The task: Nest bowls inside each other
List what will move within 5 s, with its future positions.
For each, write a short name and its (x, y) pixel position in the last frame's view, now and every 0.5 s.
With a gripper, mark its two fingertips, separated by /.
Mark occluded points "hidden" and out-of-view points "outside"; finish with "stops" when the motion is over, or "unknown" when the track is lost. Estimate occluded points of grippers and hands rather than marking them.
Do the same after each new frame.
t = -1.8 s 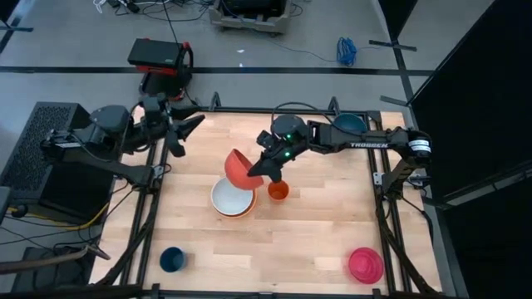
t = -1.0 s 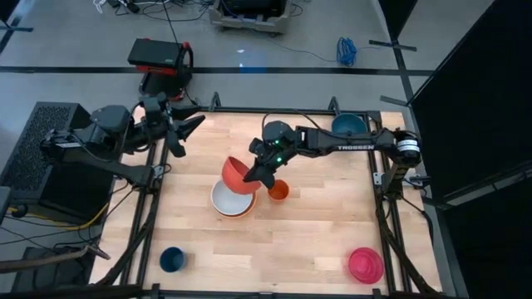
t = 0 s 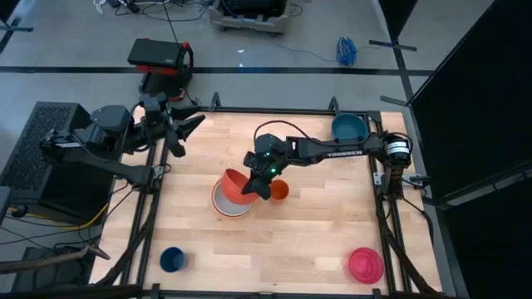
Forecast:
robot's left gripper: (202, 108)/(205, 116) (202, 108)/(205, 116) (202, 108)/(205, 116) (209, 121)/(212, 128) (222, 149)/(223, 157) (227, 189)/(227, 198) (230, 200)/(229, 209) (231, 201)/(229, 210) (233, 203)/(232, 210) (235, 205)/(235, 208) (238, 202)/(237, 213)
robot's right gripper: (242, 192)/(242, 192) (242, 195)/(242, 195) (242, 199)/(242, 199) (238, 193)/(238, 189) (240, 167)/(239, 163) (251, 156)/(250, 152) stops

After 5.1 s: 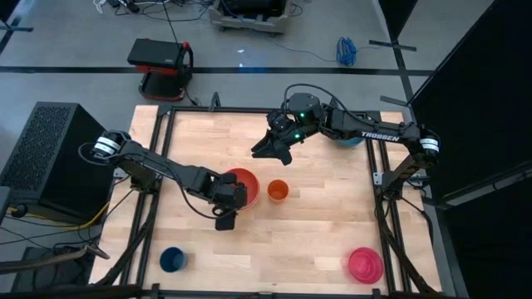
coral red bowl: (239, 188) (238, 188) (238, 188) (237, 188) (236, 187) (240, 187) (251, 192) (262, 192) (264, 186) (265, 183) (269, 184)
white bowl: (239, 189) (239, 189) (239, 189) (238, 189) (238, 189) (241, 189) (251, 194) (263, 193) (265, 188) (266, 184) (270, 184)
orange bowl: (239, 190) (239, 190) (239, 190) (239, 190) (239, 189) (241, 190) (251, 194) (263, 194) (265, 189) (266, 185) (270, 185)
small orange cup: (278, 191) (278, 191) (278, 191) (278, 191) (278, 191) (278, 191) (284, 191) (294, 192) (296, 191) stops
robot's left gripper: (238, 201)/(237, 214) (237, 197)/(237, 214) (237, 196)/(236, 213) (233, 200)/(233, 216) (233, 204)/(233, 213) (240, 210)/(240, 212) (250, 218)/(250, 219) (259, 213)/(258, 215) (261, 207)/(261, 208) (266, 205)/(266, 207) (269, 206)/(269, 207)

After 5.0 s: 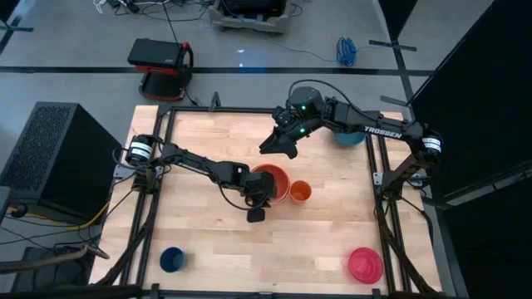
robot's left gripper: (269, 206)/(269, 207) (270, 200)/(270, 211) (273, 193)/(272, 210) (260, 188)/(259, 204) (248, 169)/(249, 186) (250, 152)/(253, 168) (250, 140)/(252, 154) (246, 134)/(247, 149) stops
robot's right gripper: (261, 152)/(261, 148) (262, 153)/(261, 149) (263, 154)/(263, 150) (277, 141)/(277, 137) (292, 133)/(293, 128) (309, 116)/(313, 112) (333, 108)/(339, 105) (331, 126)/(337, 124) (334, 143)/(340, 140) (334, 148)/(342, 143) (337, 145)/(346, 140)

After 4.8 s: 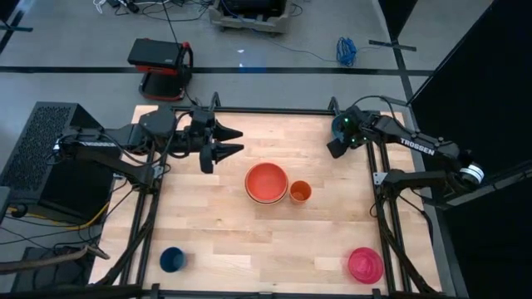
teal bowl: (349, 130) (349, 130) (349, 131) (350, 133) (347, 135) (334, 125) (303, 122) (289, 136) (280, 153) (271, 171) (273, 172)
robot's left gripper: (243, 134)/(243, 146) (243, 136)/(243, 148) (243, 137)/(243, 148) (243, 137)/(243, 148) (243, 137)/(243, 148) (243, 136)/(243, 147) (243, 131)/(242, 143) (229, 113)/(227, 127) (223, 109)/(222, 123) (224, 111)/(222, 124) (225, 113)/(224, 126)
robot's right gripper: (334, 147)/(343, 142) (336, 146)/(345, 141) (333, 152)/(342, 147) (333, 149)/(336, 147) (331, 147)/(331, 147) (317, 133)/(317, 133) (295, 127)/(295, 127) (283, 147)/(283, 147) (271, 170)/(271, 170) (266, 182)/(266, 182) (269, 181)/(269, 181)

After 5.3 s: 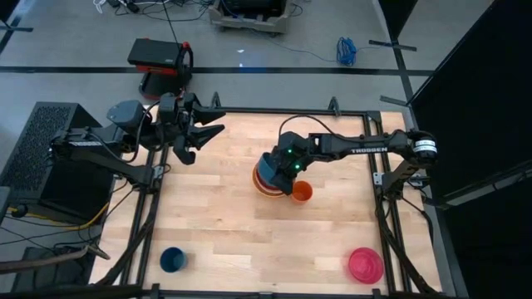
orange bowl: (273, 177) (273, 177) (273, 177) (277, 173) (276, 173) (276, 173) (278, 172) stops
teal bowl: (275, 170) (279, 156) (283, 157) (282, 165) (277, 169) (276, 170) (279, 169) (282, 168) stops
robot's left gripper: (225, 113)/(224, 126) (225, 113)/(224, 126) (226, 114)/(225, 126) (228, 115)/(228, 127) (229, 115)/(228, 127) (229, 115)/(228, 127) (229, 115)/(228, 127) (229, 115)/(228, 127) (229, 116)/(229, 127) (230, 117)/(229, 129) (232, 122)/(232, 134)
robot's right gripper: (270, 183)/(270, 183) (275, 176)/(275, 176) (280, 176)/(280, 176) (279, 183)/(279, 183) (275, 186)/(275, 185) (276, 184)/(276, 182) (279, 185)/(279, 184) (279, 186)/(279, 184) (280, 188)/(281, 181) (282, 179)/(284, 170) (287, 169)/(289, 160)

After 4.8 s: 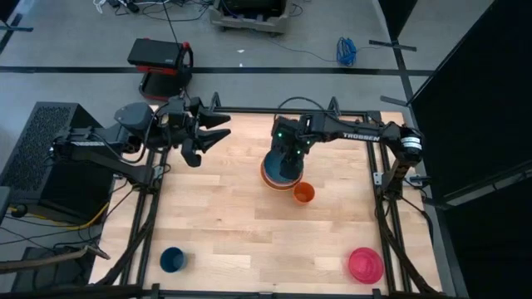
robot's left gripper: (231, 118)/(230, 130) (240, 136)/(240, 147) (246, 151)/(246, 162) (245, 156)/(245, 166) (244, 159)/(243, 170) (244, 163)/(242, 173) (244, 163)/(242, 173) (244, 157)/(244, 167) (244, 152)/(246, 161) stops
robot's right gripper: (282, 170)/(284, 161) (295, 172)/(298, 163) (303, 178)/(306, 169) (312, 196)/(316, 188) (324, 216)/(328, 208) (329, 232)/(331, 226) (327, 241)/(327, 239) (352, 246)/(352, 242) (369, 247)/(367, 238) (366, 251)/(365, 239) (362, 255)/(361, 245)

